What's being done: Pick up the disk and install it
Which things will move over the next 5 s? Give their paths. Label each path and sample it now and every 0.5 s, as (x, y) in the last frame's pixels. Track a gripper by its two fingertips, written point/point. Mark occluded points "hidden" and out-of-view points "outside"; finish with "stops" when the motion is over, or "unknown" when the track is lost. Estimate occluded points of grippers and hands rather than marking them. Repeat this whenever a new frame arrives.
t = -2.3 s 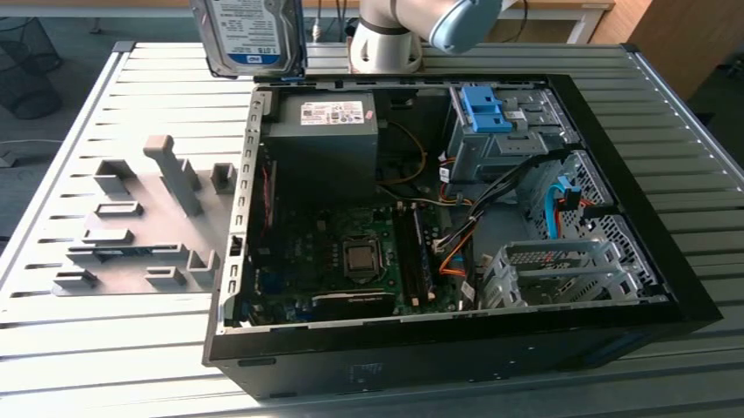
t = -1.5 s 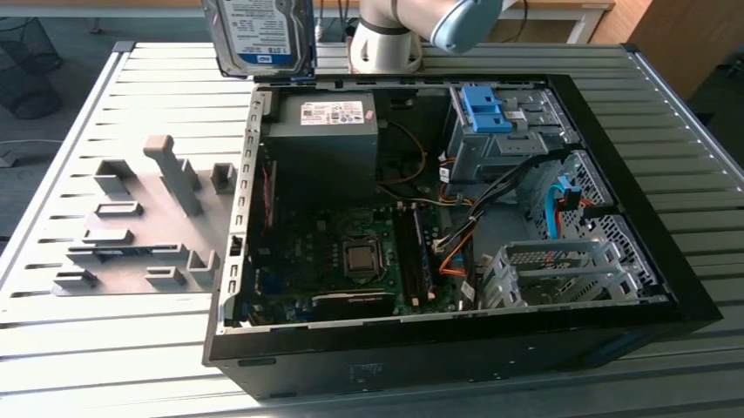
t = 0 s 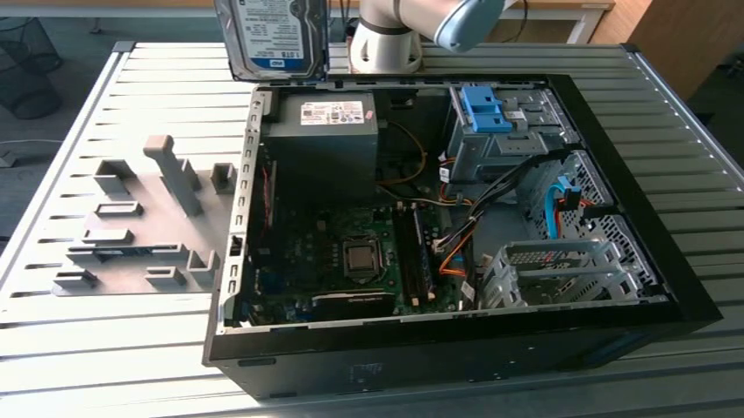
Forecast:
hard disk in blue caddy: (271, 21) (278, 21) (285, 22) (292, 23) (299, 23) (321, 24) (342, 26) (342, 29) (344, 34) (347, 42) (349, 49)
gripper: outside outside outside outside outside outside outside outside outside outside/(315, 8) outside/(319, 12)

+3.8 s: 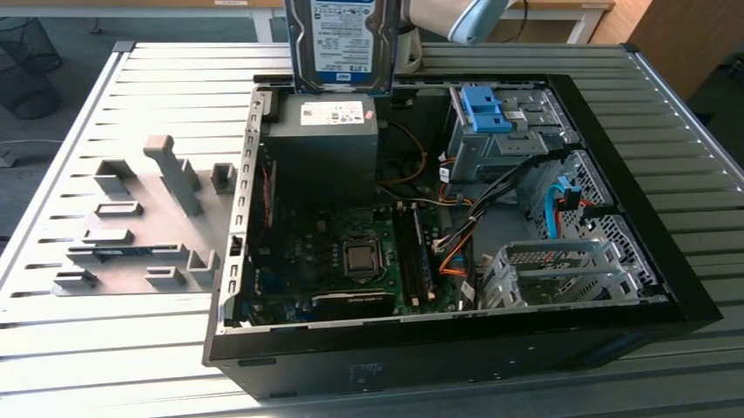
hard disk in blue caddy: (343, 31) (346, 39) (348, 46) (351, 54) (353, 62) (366, 73) (378, 84) (391, 92) (404, 100) (415, 107) (416, 108)
gripper: outside outside/(315, 4) outside/(317, 11) (323, 1)/(322, 16) (324, 16)/(323, 32) (326, 34)/(325, 51) (347, 42)/(347, 59) (371, 48)/(372, 65) (380, 60)/(382, 78) (384, 68)/(386, 87) (384, 69)/(387, 88)

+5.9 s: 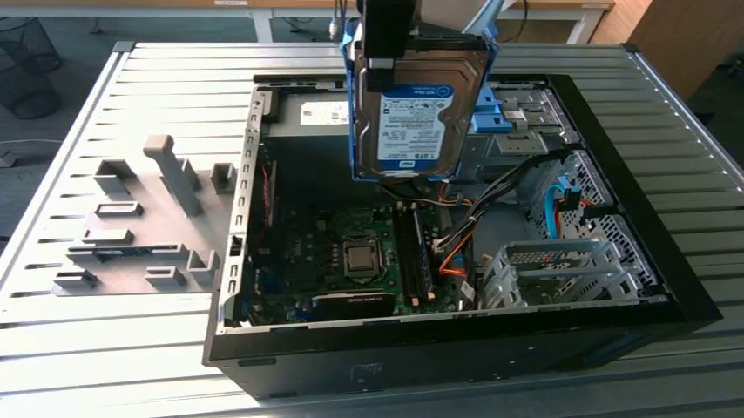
hard disk in blue caddy: (417, 110) (421, 113) (424, 116) (427, 119) (431, 121) (431, 122) (431, 122) (441, 122) (455, 125) (460, 137) (466, 151)
gripper: (385, 70)/(387, 89) (387, 81)/(389, 101) (391, 87)/(393, 108) (397, 85)/(400, 106) (398, 82)/(401, 102) (398, 82)/(401, 102) (398, 82)/(401, 102) (405, 82)/(409, 102) (422, 83)/(426, 103) (425, 93)/(429, 115) (429, 108)/(434, 131)

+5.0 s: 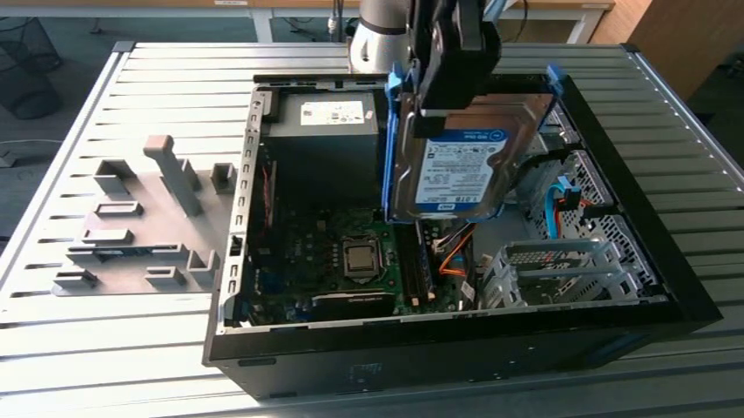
hard disk in blue caddy: (466, 151) (483, 157) (504, 159) (508, 164) (513, 168) (528, 168) (543, 168) (556, 172) (569, 177) (582, 182) (595, 187)
gripper: (429, 108)/(434, 131) (444, 114)/(450, 138) (466, 116)/(473, 140) (471, 123)/(478, 148) (471, 124)/(479, 149) (497, 124)/(506, 149) (512, 124)/(522, 149) (518, 131)/(528, 157) (532, 139)/(543, 165) (558, 142)/(570, 167) (571, 147)/(584, 172)

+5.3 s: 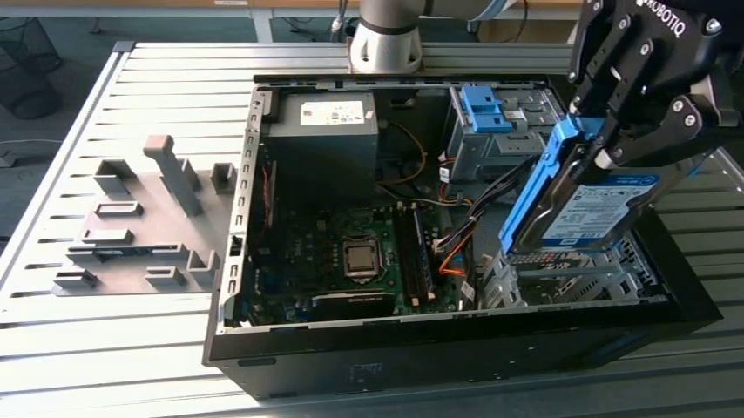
hard disk in blue caddy: (602, 190) (605, 194) (608, 198) (611, 202) (611, 206) (609, 209) (606, 211) (606, 212) (591, 226) (553, 260) (545, 267)
gripper: (574, 148)/(588, 174) (579, 150)/(592, 175) (586, 153)/(599, 178) (585, 159)/(599, 185) (586, 164)/(599, 189) (584, 167)/(597, 193) (581, 171)/(594, 197) (580, 173)/(593, 199) (580, 173)/(593, 199) (576, 174)/(592, 206) (572, 183)/(587, 214)

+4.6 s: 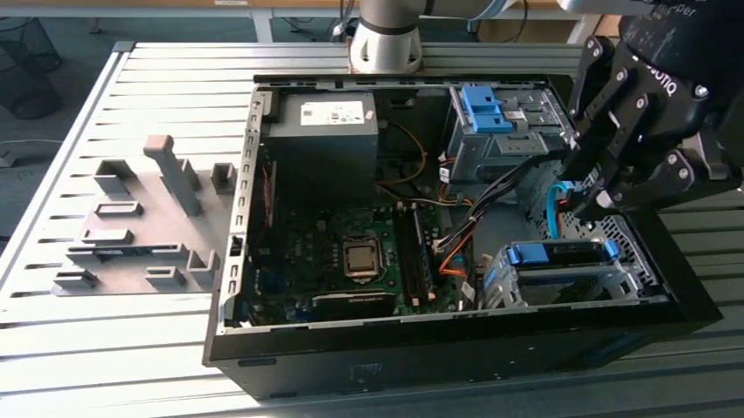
gripper: (575, 175)/(591, 208) (572, 187)/(584, 212) (572, 204)/(575, 211) (570, 211)/(571, 212) (570, 211)/(570, 212) (566, 217)/(567, 217) (563, 220)/(564, 221) stops

